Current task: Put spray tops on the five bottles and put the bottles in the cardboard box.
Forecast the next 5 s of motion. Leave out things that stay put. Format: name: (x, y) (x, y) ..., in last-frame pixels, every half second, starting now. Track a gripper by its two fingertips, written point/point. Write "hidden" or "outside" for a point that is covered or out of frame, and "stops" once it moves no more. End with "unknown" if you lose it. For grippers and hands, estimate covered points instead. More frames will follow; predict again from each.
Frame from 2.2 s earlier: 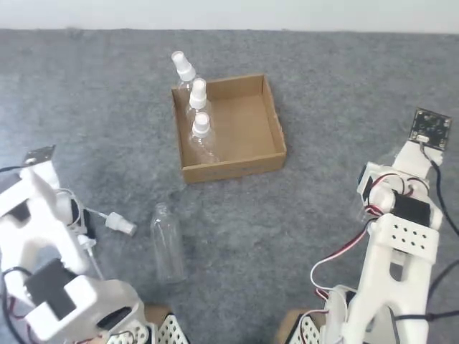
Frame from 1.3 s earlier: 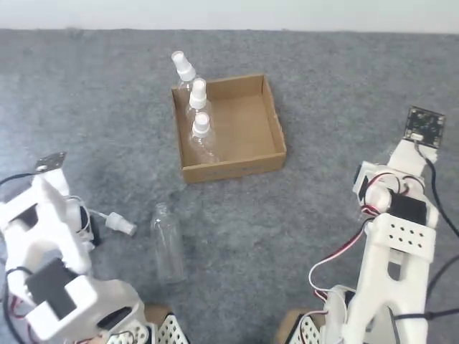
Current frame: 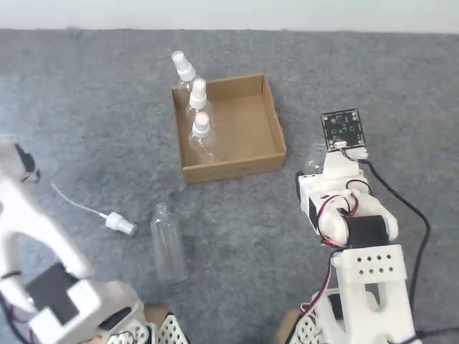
clear plastic bottle: (324, 186) (312, 185) (289, 194) (251, 205) (227, 209) (216, 215) (216, 216) (214, 215) (215, 213) (219, 211) (219, 210)
white spray top with tube: hidden (42, 177) (43, 155) (71, 137) (91, 129) (124, 129) (142, 139) (164, 150) (181, 159) (201, 173) (205, 178)
left gripper: (22, 183)/(37, 176) (15, 155)/(29, 146) (15, 130)/(31, 119) (45, 120)/(61, 107) (61, 114)/(77, 99) (99, 112)/(114, 99) (119, 121)/(135, 110) (146, 132)/(162, 124) (169, 142)/(186, 137) (192, 158)/(214, 155) (194, 162)/(226, 163)
right gripper: (298, 172)/(339, 166) (286, 175)/(326, 163) (264, 187)/(301, 170) (230, 206)/(265, 184) (206, 211)/(237, 185) (197, 218)/(225, 190) (196, 218)/(224, 189) (194, 216)/(220, 187) (195, 213)/(222, 185) (200, 210)/(228, 182) (201, 210)/(228, 182)

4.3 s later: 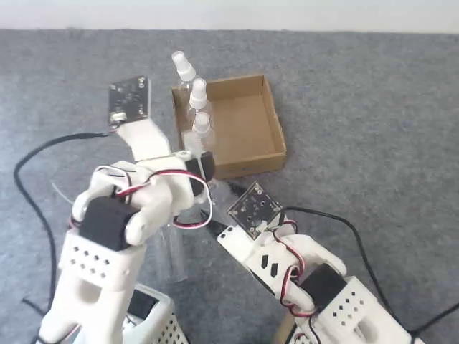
clear plastic bottle: (219, 211) (219, 210) (219, 210) (219, 208) (219, 207) (218, 205) (219, 206) (224, 209) (231, 204) (245, 195) (258, 185)
white spray top with tube: (200, 171) (204, 176) (208, 182) (209, 184) (210, 184) (211, 185) (217, 188) (225, 199) (232, 193) (247, 183) (261, 173)
left gripper: (191, 156)/(209, 153) (193, 161)/(222, 161) (196, 165)/(235, 169) (185, 162)/(225, 167) (172, 157)/(209, 162) (158, 152)/(193, 158) (162, 153)/(202, 155) (179, 161)/(218, 168) (146, 155)/(184, 154) (87, 161)/(126, 148) (96, 177)/(130, 163)
right gripper: (200, 210)/(227, 182) (201, 210)/(228, 182) (201, 211)/(229, 182) (201, 209)/(228, 180) (199, 206)/(227, 178) (198, 204)/(227, 176) (200, 202)/(229, 175) (203, 211)/(235, 181) (211, 206)/(242, 181) (225, 196)/(258, 176) (237, 184)/(273, 167)

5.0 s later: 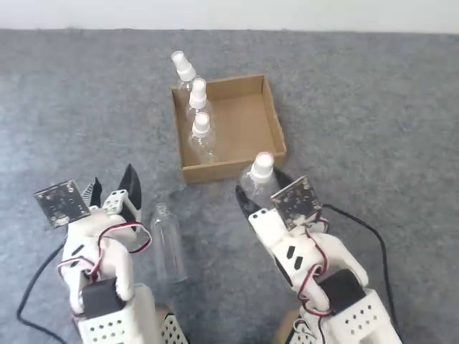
clear plastic bottle: (258, 185) (253, 148) (249, 116) (247, 105) (245, 94) (242, 86) (244, 90) (245, 92) (248, 92) stops
white spray top with tube: (261, 173) (257, 134) (253, 101) (250, 89) (247, 77) (243, 69) (244, 72) (246, 73) (250, 71) stops
left gripper: (96, 177)/(130, 163) (97, 176)/(130, 163) (97, 175)/(130, 162) (94, 176)/(127, 162) (91, 177)/(123, 162) stops
right gripper: (237, 184)/(273, 167) (232, 147)/(270, 129) (228, 115)/(267, 97) (227, 104)/(265, 89) (226, 93)/(263, 81) (224, 86)/(260, 75) (226, 88)/(262, 78) (227, 87)/(263, 78) (229, 86)/(269, 76) (231, 86)/(276, 75) (235, 93)/(280, 80)

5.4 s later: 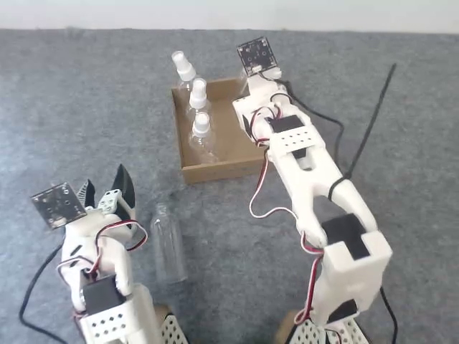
clear plastic bottle: (168, 244) (168, 244) (168, 244) (168, 244) (168, 244) (168, 244) (168, 244) (168, 244) (170, 245) (180, 248) (190, 243)
left gripper: (89, 178)/(121, 163) (74, 184)/(105, 166) (49, 193)/(78, 169) (27, 206)/(54, 179) (0, 230)/(13, 193) (0, 243)/(2, 204) (0, 249)/(0, 211) stops
right gripper: (239, 99)/(282, 86) (245, 108)/(288, 95) (251, 118)/(294, 106) (218, 152)/(257, 129) (191, 193)/(225, 166) (155, 234)/(186, 208) (149, 238)/(181, 214) (150, 243)/(183, 220) (153, 249)/(186, 226) (163, 255)/(193, 227) (173, 253)/(199, 222)

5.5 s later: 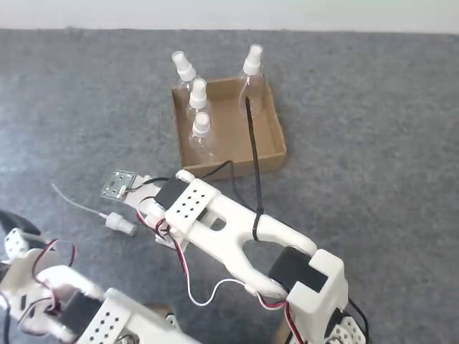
clear plastic bottle: (199, 238) (201, 237) (202, 236) (202, 235) (202, 235) (202, 236) (206, 236) (217, 230) (228, 224) (238, 222) (245, 220)
left gripper: (0, 249)/(0, 211) (0, 249)/(0, 211) (0, 249)/(0, 211) (0, 249)/(0, 211) (0, 249)/(0, 211) (0, 249)/(0, 211) (0, 240)/(6, 204) (14, 226)/(35, 195) (28, 212)/(57, 187) (37, 202)/(67, 182) (48, 198)/(79, 183)
right gripper: (184, 251)/(204, 217) (183, 250)/(208, 219) (182, 249)/(212, 221) (181, 248)/(213, 223) (181, 248)/(211, 222) (184, 250)/(211, 224) (188, 248)/(215, 223) (197, 237)/(225, 214) (205, 228)/(235, 207) (215, 227)/(246, 203) (222, 227)/(253, 202)

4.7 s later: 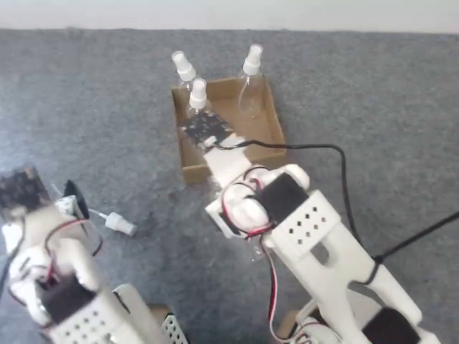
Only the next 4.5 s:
white spray top with tube: (100, 214) (100, 214) (100, 214) (98, 217) (100, 235) (103, 249) stops
left gripper: (39, 199)/(70, 180) (53, 197)/(85, 184) (61, 201)/(92, 191) (60, 212)/(89, 204) (53, 237)/(80, 236) (53, 252)/(84, 252) (65, 250)/(99, 251) (85, 242)/(116, 251) (103, 236)/(130, 252) (113, 239)/(128, 252)

